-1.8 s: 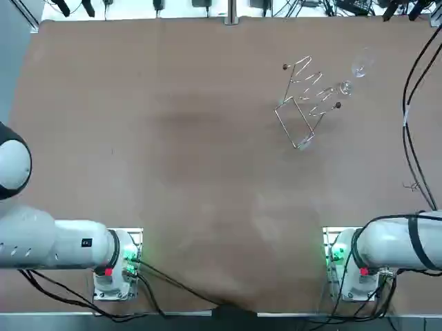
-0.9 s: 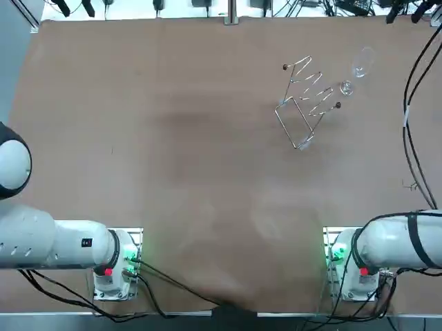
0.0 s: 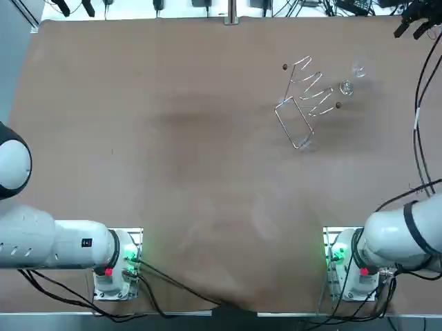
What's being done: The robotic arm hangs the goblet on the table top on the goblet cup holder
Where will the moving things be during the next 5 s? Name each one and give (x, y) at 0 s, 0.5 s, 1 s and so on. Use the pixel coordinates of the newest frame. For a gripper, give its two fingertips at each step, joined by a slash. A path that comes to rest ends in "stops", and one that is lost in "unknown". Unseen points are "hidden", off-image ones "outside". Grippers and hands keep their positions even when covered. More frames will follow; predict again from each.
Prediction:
right gripper: (396, 37)/(416, 39) (395, 42)/(413, 48) (396, 48)/(411, 57) (400, 57)/(408, 62) (395, 60)/(392, 66) (383, 62)/(381, 75) (366, 69)/(365, 86) (360, 70)/(359, 89) (356, 69)/(354, 87) (352, 70)/(350, 86) (350, 71)/(349, 85)

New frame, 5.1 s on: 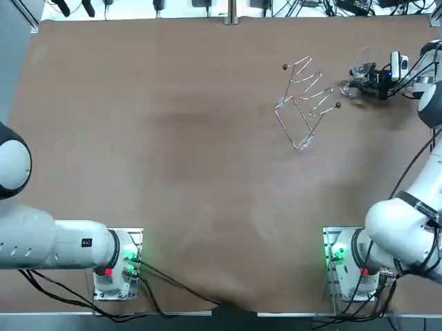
clear glass goblet: (358, 70) (358, 70) (358, 70) (358, 70) (358, 70) (358, 70) (359, 68) (359, 66) (364, 50) (367, 36) (368, 31)
right gripper: (350, 72)/(349, 85) (349, 72)/(349, 85) (349, 73)/(348, 85) (349, 73)/(348, 85) (349, 74)/(348, 84) (348, 76)/(348, 83) (348, 76)/(348, 81) (349, 72)/(349, 77) (355, 60)/(355, 65) (361, 51)/(361, 55) (363, 44)/(363, 48)

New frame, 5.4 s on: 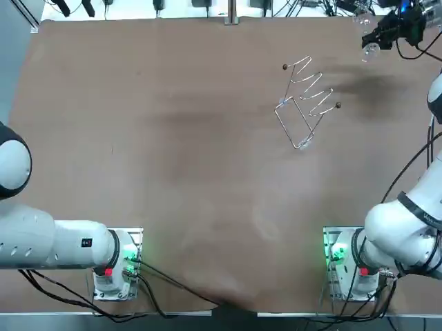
clear glass goblet: (366, 33) (359, 35) (348, 39) (333, 44) (322, 52) (317, 60) (314, 65) (311, 69) (308, 72) (305, 75) (302, 81)
right gripper: (363, 39)/(363, 45) (355, 35)/(357, 41) (343, 36)/(347, 41) (328, 39)/(332, 43) (318, 45)/(323, 48) (314, 53)/(318, 56) (311, 57)/(315, 60) (308, 60)/(312, 63) (306, 63)/(310, 66) (307, 58)/(314, 64) (310, 46)/(323, 61)

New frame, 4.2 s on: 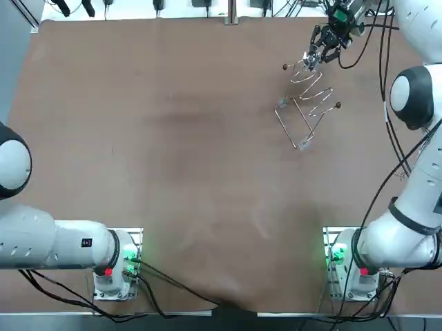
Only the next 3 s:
clear glass goblet: (307, 72) (304, 78) (300, 83) stops
right gripper: (305, 63)/(310, 66) (309, 52)/(319, 63) (312, 41)/(327, 59) (339, 26)/(359, 36) (358, 19)/(381, 23) (369, 20)/(393, 22) (379, 22)/(406, 20)

